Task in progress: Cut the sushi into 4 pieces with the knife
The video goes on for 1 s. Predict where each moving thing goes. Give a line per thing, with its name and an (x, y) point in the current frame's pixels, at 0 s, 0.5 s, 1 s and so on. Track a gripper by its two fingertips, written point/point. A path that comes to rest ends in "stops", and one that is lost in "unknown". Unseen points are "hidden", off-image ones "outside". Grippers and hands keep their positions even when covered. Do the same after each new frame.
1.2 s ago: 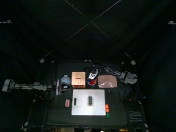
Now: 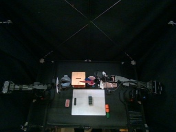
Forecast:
red plastic knife: (87, 82) (86, 87) (86, 89)
left gripper: (70, 82)/(70, 86) (76, 82)/(76, 88) (80, 84)/(80, 90)
right gripper: (91, 81)/(91, 82) (92, 86)/(92, 87) (93, 88)/(93, 89)

